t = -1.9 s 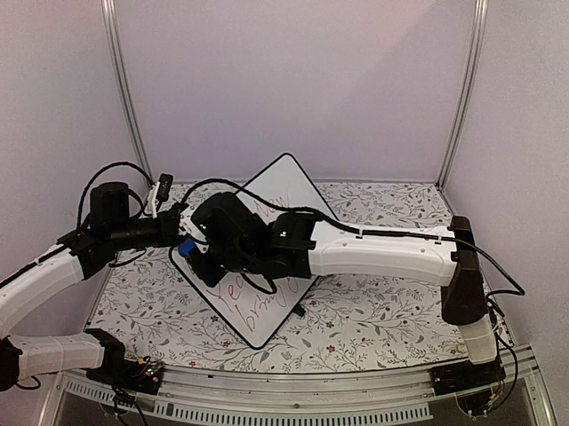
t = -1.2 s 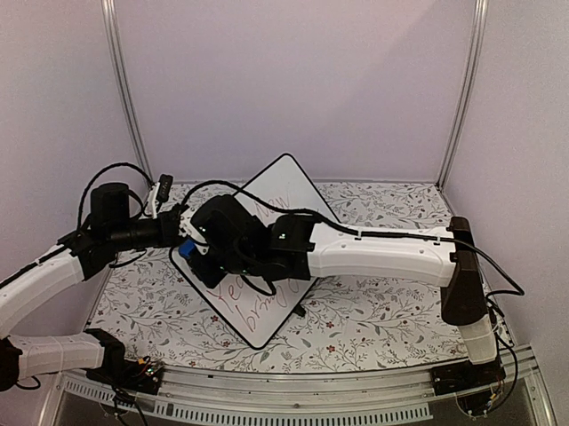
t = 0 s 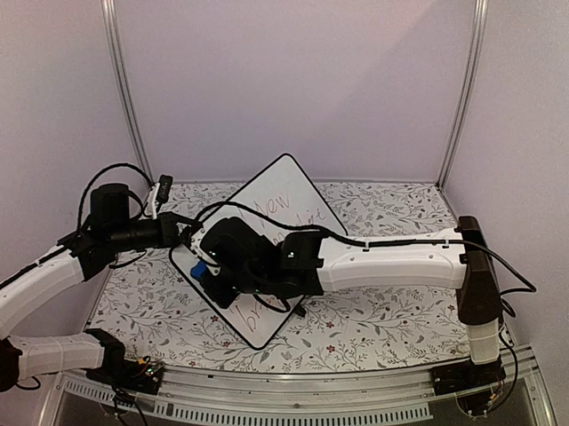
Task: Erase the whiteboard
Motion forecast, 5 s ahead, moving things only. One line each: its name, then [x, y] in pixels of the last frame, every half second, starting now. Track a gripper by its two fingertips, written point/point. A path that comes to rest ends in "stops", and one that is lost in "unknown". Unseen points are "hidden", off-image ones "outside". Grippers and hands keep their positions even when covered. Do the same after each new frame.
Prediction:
blue eraser: [204, 276] [208, 282] [208, 279] [201, 257] [196, 253] [204, 259] [216, 270] [216, 279] [208, 279] [191, 267] [203, 258]
robot's right gripper: [204, 281]/[210, 275] [209, 287]/[215, 281] [208, 285]/[214, 279] [199, 258]/[205, 252] [195, 256]/[201, 250] [206, 265]/[212, 260] [217, 275]/[223, 269] [219, 290]/[224, 284] [208, 284]/[213, 277] [191, 270]/[196, 263] [207, 260]/[212, 253]

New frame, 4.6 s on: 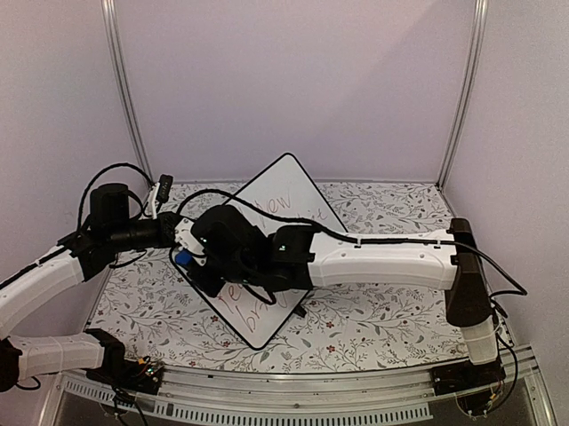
blue eraser: [188, 264] [209, 256] [219, 260] [229, 271] [220, 257] [212, 247] [220, 255] [231, 265] [238, 270] [237, 262] [227, 246]
robot's right gripper: [189, 265]/[195, 259] [211, 257]/[216, 251] [221, 262]/[226, 256] [231, 274]/[236, 267] [221, 258]/[226, 252] [212, 248]/[217, 242] [220, 255]/[225, 250] [233, 267]/[238, 261] [240, 272]/[245, 267] [238, 260]/[243, 255] [228, 248]/[233, 243]

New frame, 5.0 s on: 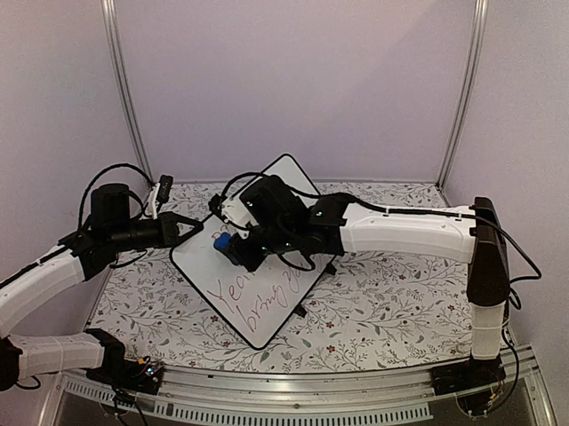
blue eraser: [228, 247] [221, 238] [227, 242] [233, 247] [234, 245] [230, 236] [228, 229] [234, 235] [242, 243] [248, 252] [254, 261]
robot's right gripper: [229, 249]/[233, 243] [222, 239]/[227, 234] [222, 239]/[227, 234] [234, 248]/[238, 244] [237, 249]/[241, 245] [230, 234]/[235, 230] [228, 230]/[233, 226] [235, 237]/[240, 233] [243, 245]/[248, 241] [249, 254]/[253, 250] [255, 263]/[260, 258]

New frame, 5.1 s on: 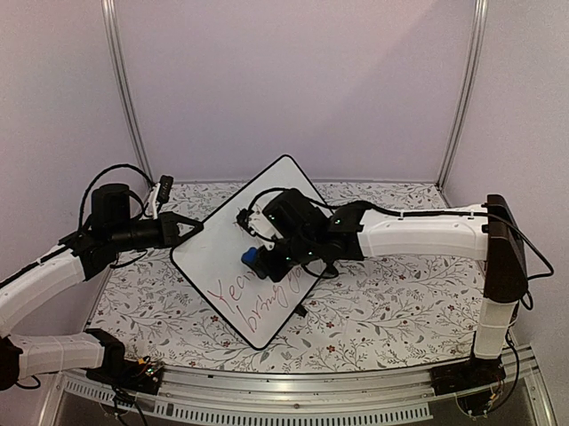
blue eraser: [255, 263] [258, 262] [225, 250] [234, 268] [244, 277] [256, 253] [268, 228] [275, 215] [277, 210] stops
robot's left gripper: [202, 226]/[202, 226] [203, 226]/[203, 226] [204, 226]/[204, 226] [203, 226]/[204, 226] [204, 226]/[204, 226] [199, 219]/[207, 218] [205, 186]/[221, 181] [214, 209]/[228, 206] [206, 199]/[218, 194] [203, 200]/[214, 194] [202, 198]/[213, 192]
robot's right gripper: [256, 264]/[261, 260] [258, 262]/[263, 258] [227, 249]/[232, 243] [235, 269]/[239, 263] [246, 278]/[250, 273] [252, 244]/[257, 239] [273, 219]/[278, 215] [273, 219]/[279, 215] [278, 210]/[283, 206] stops

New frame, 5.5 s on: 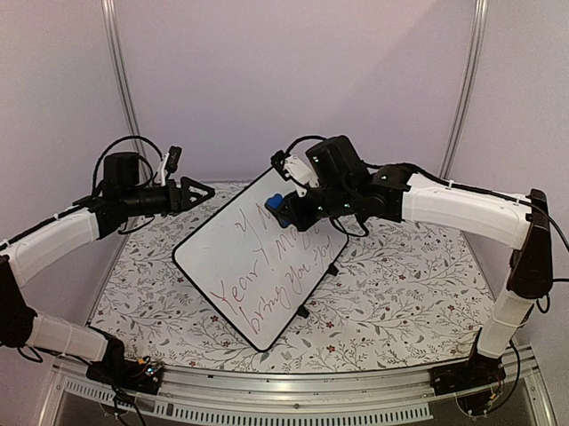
blue eraser: [278, 209] [278, 211] [277, 212] [270, 208] [261, 207] [249, 215] [241, 221] [240, 223] [243, 229] [250, 238] [256, 245]
robot's left gripper: [202, 198]/[214, 192] [203, 198]/[214, 193] [206, 201]/[218, 197] [217, 212]/[225, 210] [222, 213]/[224, 213] stops
robot's right gripper: [279, 210]/[284, 207] [280, 213]/[285, 210] [278, 214]/[283, 211] [269, 209]/[274, 206] [262, 208]/[267, 205] [249, 221]/[254, 217] [242, 226]/[247, 221] [241, 225]/[246, 221] [242, 229]/[247, 224] [251, 240]/[256, 236] [258, 248]/[263, 243]

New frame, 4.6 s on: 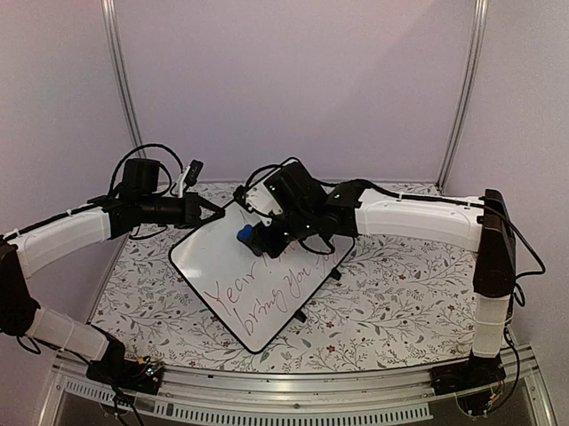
blue eraser: [251, 240] [257, 246] [251, 222] [246, 213] [246, 216] [257, 227] [264, 238] [270, 249] [272, 255] [271, 256] [269, 259]
robot's right gripper: [252, 241]/[257, 237] [258, 247]/[263, 243] [252, 223]/[257, 220] [247, 213]/[252, 210] [248, 217]/[252, 213] [258, 228]/[263, 225] [265, 240]/[269, 237] [268, 251]/[273, 248] [271, 259]/[276, 255] [263, 254]/[267, 249] [262, 257]/[266, 253]

